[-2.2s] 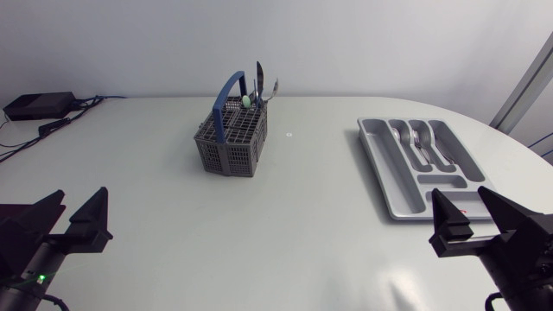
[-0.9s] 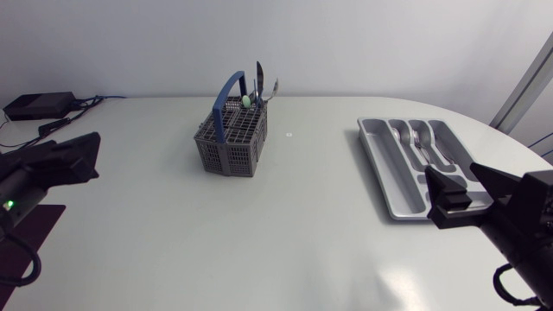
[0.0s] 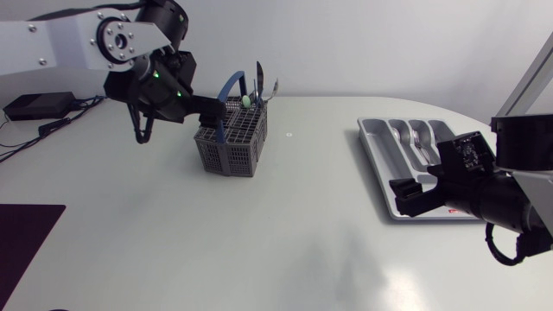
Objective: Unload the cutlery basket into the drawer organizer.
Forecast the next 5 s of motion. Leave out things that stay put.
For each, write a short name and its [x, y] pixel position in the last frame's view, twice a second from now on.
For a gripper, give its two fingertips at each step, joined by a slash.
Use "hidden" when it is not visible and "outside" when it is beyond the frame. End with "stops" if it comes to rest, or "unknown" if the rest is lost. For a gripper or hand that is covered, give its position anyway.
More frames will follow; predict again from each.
gray cutlery basket with blue handle: [232, 133] [232, 133] [230, 135] [208, 173] [203, 197] [203, 197] [203, 197] [214, 199] [220, 200] [225, 200] [229, 199]
steel table knife: [260, 94] [260, 94] [258, 95] [245, 130] [252, 154] [252, 154] [252, 154] [265, 159] [272, 163] [277, 166] [282, 169]
large steel spoon: [268, 100] [268, 100] [267, 101] [257, 137] [260, 158] [260, 158] [260, 158] [275, 165] [283, 169] [287, 172] [291, 174]
robot's left gripper: [181, 125]/[216, 131] [210, 115]/[230, 118] [218, 118]/[223, 119] [183, 163]/[189, 165] [171, 180]/[181, 186] [101, 152]/[116, 158] [167, 162]/[172, 163] [211, 152]/[214, 153] [206, 137]/[209, 137] [153, 179]/[156, 182] [161, 215]/[163, 219]
robot's right gripper: [388, 185]/[428, 172] [373, 191]/[410, 172] [372, 191]/[409, 172] [371, 190]/[409, 170] [357, 194]/[393, 170] [354, 196]/[389, 173] [351, 197]/[385, 173] [352, 197]/[387, 173] [353, 193]/[387, 171] [333, 177]/[350, 170] [309, 164]/[312, 164]

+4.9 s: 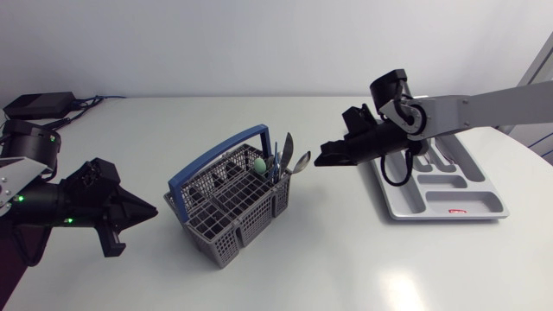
gray cutlery basket with blue handle: [228, 200] [235, 197] [248, 188] [243, 178] stops
steel table knife: [282, 168] [287, 170] [297, 174] [286, 184] stops
large steel spoon: [291, 174] [295, 175] [304, 180] [293, 183] stops
robot's left gripper: [158, 216]/[159, 220] [184, 212]/[185, 215] [197, 189]/[199, 192] [198, 167]/[200, 169] [167, 150]/[170, 152] [183, 173]/[185, 177] [214, 188]/[216, 192] [223, 189]/[225, 193] [229, 193]/[231, 197] [234, 194]/[236, 198] [236, 196]/[238, 199]
robot's right gripper: [315, 166]/[319, 166] [287, 170]/[288, 171] [297, 174]/[298, 174] [295, 172]/[297, 173] [321, 143]/[336, 141] [304, 152]/[327, 142] [286, 159]/[308, 147] [279, 163]/[294, 154] [281, 159]/[284, 157] [278, 153]/[279, 152] [278, 140]/[279, 139]

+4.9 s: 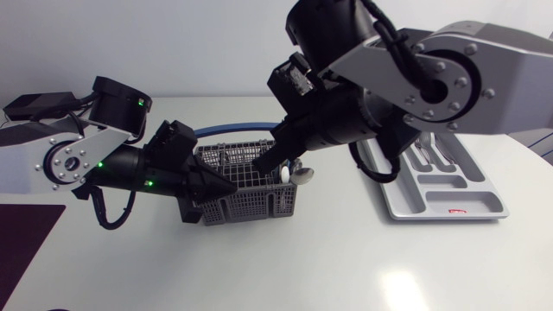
steel table knife: [285, 181] [288, 175] [277, 195] [245, 255] [232, 282] [232, 282] [232, 282] [232, 282] [232, 283] [232, 288] [237, 289]
robot's left gripper: [235, 194]/[237, 198] [241, 199]/[243, 203] [253, 191]/[256, 200] [264, 179]/[272, 204] [236, 174]/[246, 201] [208, 194]/[217, 223] [197, 213]/[205, 243] [190, 219]/[198, 250] [189, 228]/[195, 259] stops
robot's right gripper: [277, 142]/[279, 141] [277, 121]/[278, 120] [290, 90]/[291, 89] [294, 111]/[295, 109] [310, 209]/[317, 193] [274, 281]/[279, 255] [254, 303]/[258, 272] [246, 305]/[249, 279] [242, 293]/[243, 281] [241, 289]/[242, 288] [255, 296]/[255, 295]

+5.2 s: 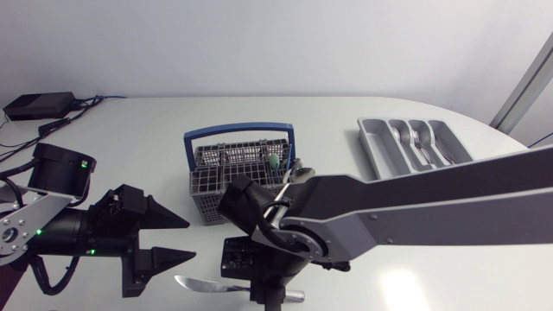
steel table knife: [240, 289] [257, 293] [255, 285] [248, 275] [243, 269] [239, 270] [236, 271] [234, 269] stops
robot's left gripper: [190, 232]/[196, 264] [191, 231]/[196, 261] [191, 261]/[193, 282] [188, 265]/[186, 278] [192, 262]/[190, 272] [198, 261]/[198, 267] [199, 263]/[199, 265] [200, 267]/[200, 267] [199, 266]/[199, 266] [198, 260]/[198, 260] [198, 258]/[198, 258]
robot's right gripper: [255, 293]/[256, 291] [270, 298]/[270, 296] [268, 290]/[268, 288] [262, 280]/[262, 279] [255, 275]/[256, 273] [248, 274]/[249, 272] [246, 273]/[246, 271] [246, 272]/[246, 271] [244, 271]/[244, 268] [241, 285]/[248, 249] [232, 287]/[236, 263]

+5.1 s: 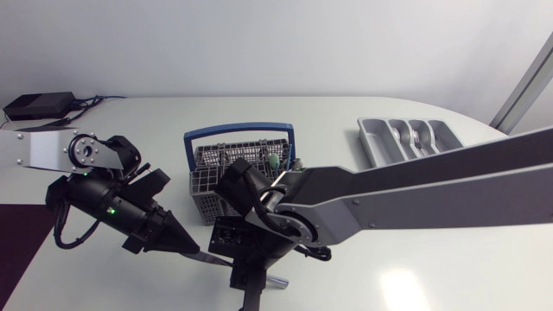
steel table knife: [233, 266] [232, 269] [275, 258] [345, 218] [416, 177] [450, 152] [459, 139] [458, 137] [444, 142] stops
robot's left gripper: [198, 258]/[198, 258] [195, 245]/[195, 252] [183, 220]/[186, 235] [186, 210]/[191, 228] [185, 209]/[193, 229] [186, 209]/[194, 230] [187, 207]/[198, 231] [190, 196]/[203, 223] [200, 191]/[215, 219] [233, 183]/[249, 217] [269, 167]/[282, 207]
robot's right gripper: [233, 283]/[236, 268] [238, 276]/[239, 274] [281, 267]/[281, 266] [357, 215]/[357, 215] [421, 176]/[422, 176] [446, 154]/[447, 154] [461, 137]/[462, 136] [454, 146]/[454, 146] [443, 145]/[451, 145] [440, 141]/[464, 138] [417, 172]/[445, 165]

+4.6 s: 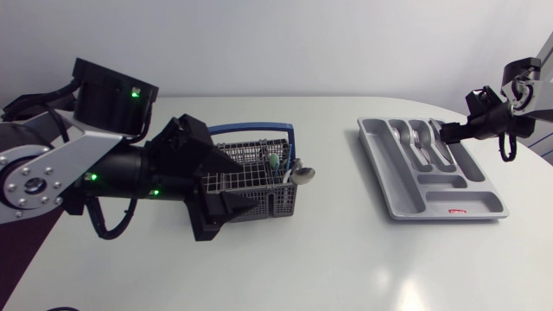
large steel spoon: [294, 182] [294, 182] [294, 182] [294, 182] [292, 180] [290, 175] [292, 172] [293, 166] [292, 159] [291, 148] [296, 136]
robot's left gripper: [242, 176]/[258, 214] [275, 165]/[287, 206] [295, 164]/[305, 201] [305, 176]/[311, 197] [307, 182]/[308, 184] [305, 172]/[306, 173] [307, 159]/[307, 159] [307, 150]/[307, 150] [307, 132]/[307, 132] [296, 121]/[296, 121] [304, 105]/[304, 105]
robot's right gripper: [438, 141]/[465, 138] [413, 178]/[440, 170] [392, 189]/[418, 176] [366, 193]/[389, 172] [354, 208]/[375, 183] [352, 209]/[372, 184] [335, 215]/[354, 186] [319, 224]/[337, 194] [313, 224]/[330, 193] [308, 225]/[324, 194] [303, 218]/[320, 188]

